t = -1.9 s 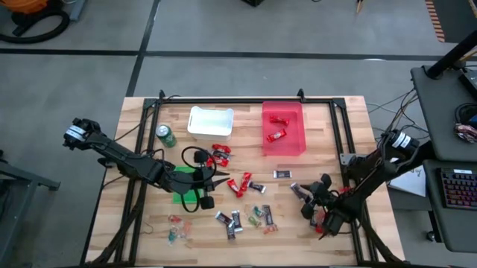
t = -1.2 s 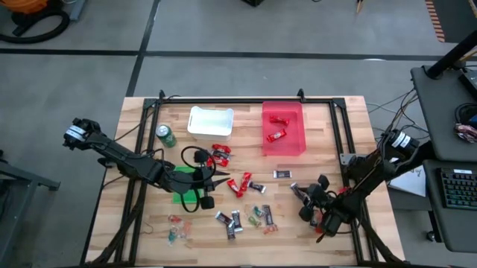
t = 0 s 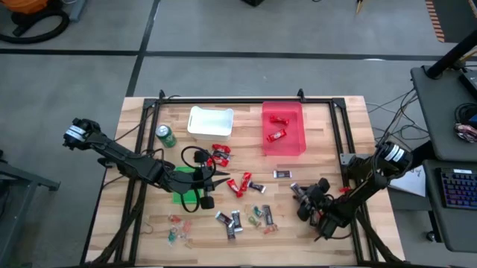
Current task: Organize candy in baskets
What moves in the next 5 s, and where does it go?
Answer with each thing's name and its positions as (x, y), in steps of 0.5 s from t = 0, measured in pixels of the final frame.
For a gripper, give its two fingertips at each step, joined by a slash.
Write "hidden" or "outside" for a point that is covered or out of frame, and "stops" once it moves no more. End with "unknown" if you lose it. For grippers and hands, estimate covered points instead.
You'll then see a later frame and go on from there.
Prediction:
dark brown chocolate bar: (300, 193) (299, 191) (298, 191) (293, 197) (280, 207) (279, 206) (277, 205) (266, 197) hidden hidden hidden
robot's left gripper: (230, 175)/(230, 177) (230, 175)/(230, 177) (231, 179)/(231, 183) (250, 194)/(248, 205) (269, 200)/(268, 210) (275, 203)/(273, 210) (273, 205)/(273, 205) (252, 189)/(252, 189) (190, 175)/(190, 175) (188, 176)/(188, 176) (205, 193)/(205, 193)
robot's right gripper: (296, 195)/(301, 188) (297, 193)/(299, 191) (295, 191)/(297, 189) (290, 199)/(291, 197) (279, 209)/(279, 207) (278, 210)/(278, 208) (277, 210)/(278, 205) (278, 203)/(279, 195) (276, 197)/(278, 188) (275, 193)/(277, 185) (276, 189)/(280, 183)

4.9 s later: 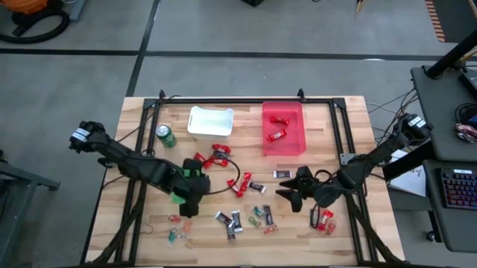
robot's left gripper: (205, 190)/(205, 190) (209, 206)/(209, 206) (201, 213)/(201, 218) (183, 228)/(185, 233) (187, 224)/(191, 231) (189, 226)/(192, 232) (192, 233)/(192, 233) (208, 228)/(208, 228) (215, 175)/(215, 175) (210, 121)/(210, 121) (207, 118)/(207, 118)
robot's right gripper: (276, 191)/(280, 184) (275, 186)/(279, 180) (275, 187)/(279, 179) (275, 185)/(278, 177) (274, 185)/(277, 177) (272, 186)/(275, 176) (272, 186)/(275, 176) (271, 187)/(274, 177) (270, 183)/(273, 173) (267, 148)/(273, 140) (267, 140)/(273, 133)

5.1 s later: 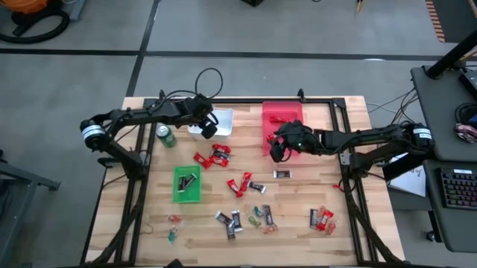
red candy bar: (245, 182) (245, 182) (245, 182) (245, 182) (245, 182) (245, 182) (245, 181) (245, 179) (245, 172) (258, 139) (278, 120)
robot's left gripper: (206, 118)/(207, 119) (207, 114)/(210, 119) (208, 116)/(212, 123) (224, 141)/(225, 149) (221, 154)/(221, 162) (218, 161)/(218, 170) (219, 162)/(219, 170) (219, 160)/(219, 168) (216, 152)/(218, 161) (210, 143)/(212, 152) (210, 140)/(212, 149)
robot's right gripper: (267, 140)/(273, 133) (264, 158)/(268, 152) (265, 169)/(268, 163) (260, 177)/(262, 167) (248, 182)/(249, 172) (245, 180)/(245, 170) (247, 180)/(246, 170) (247, 175)/(247, 174) (243, 170)/(243, 170) (270, 129)/(270, 129) (284, 125)/(284, 125)

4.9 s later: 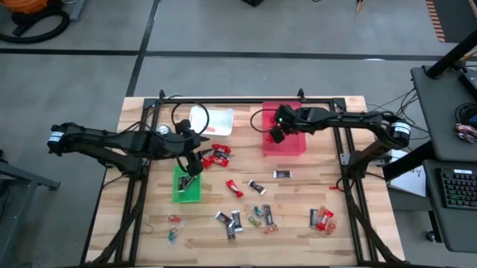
dark brown chocolate bar: (282, 174) (282, 174) (282, 174) (282, 174) (282, 174) (282, 174) (282, 174) (282, 174) (283, 173) (284, 172) (271, 176)
robot's left gripper: (210, 140)/(212, 149) (208, 136)/(211, 144) (208, 136)/(211, 144) (208, 136)/(211, 145) (208, 141)/(211, 149) (208, 141)/(211, 149) (210, 141)/(213, 149) (212, 139)/(215, 148) (213, 138)/(216, 147) (213, 138)/(216, 147) (232, 157)/(232, 166)
robot's right gripper: (284, 125)/(284, 125) (285, 127)/(285, 127) (286, 123)/(286, 123) (286, 121)/(288, 120) (282, 119)/(289, 116) (269, 147)/(272, 140) (275, 184)/(275, 176) (282, 181)/(282, 175) (285, 176)/(286, 169) (286, 174)/(286, 173) (272, 177)/(272, 177)

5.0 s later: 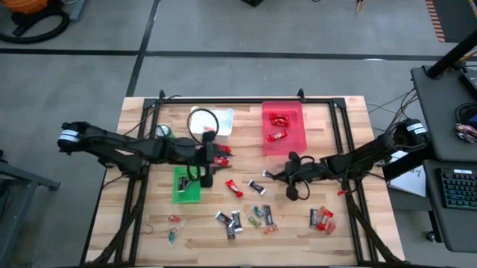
dark brown chocolate bar: (271, 176) (259, 179) (259, 178) (258, 178) (249, 175) (236, 171) hidden hidden hidden (194, 185) (194, 186)
robot's left gripper: (232, 157)/(232, 166) (249, 167)/(247, 176) (253, 173)/(250, 182) (256, 175)/(254, 182) (255, 178)/(255, 178) (241, 171)/(241, 171) (190, 173)/(190, 173) (187, 183)/(187, 183) (188, 178)/(188, 181) (185, 169)/(186, 175) (187, 169)/(188, 175)
robot's right gripper: (272, 177)/(272, 177) (262, 181)/(262, 181) (261, 180)/(261, 180) (261, 180)/(261, 180) (259, 178)/(259, 178) (259, 174)/(258, 168) stops

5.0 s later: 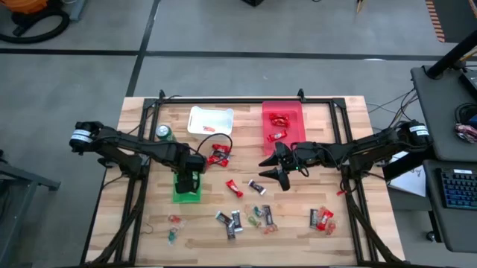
red candy bar: (235, 188) (235, 188) (235, 188) (235, 189) (236, 190) (239, 185) (243, 172) (246, 164) (250, 162) (250, 162) (273, 139)
robot's left gripper: (187, 169)/(188, 175) (223, 169)/(222, 175) (232, 177)/(229, 184) (233, 185)/(230, 192) (235, 186)/(233, 191) (235, 184)/(235, 184) (238, 170)/(238, 170) (241, 163)/(241, 163) (244, 161)/(244, 161) (245, 160)/(245, 161) (238, 140)/(239, 145)
robot's right gripper: (259, 173)/(258, 165) (256, 171)/(259, 163) (258, 171)/(261, 163) (259, 172)/(261, 164) (258, 171)/(260, 163) (253, 148)/(256, 139) (253, 163)/(253, 155) (249, 172)/(249, 162) (249, 168)/(249, 160) (249, 164)/(250, 162) (276, 132)/(277, 131)

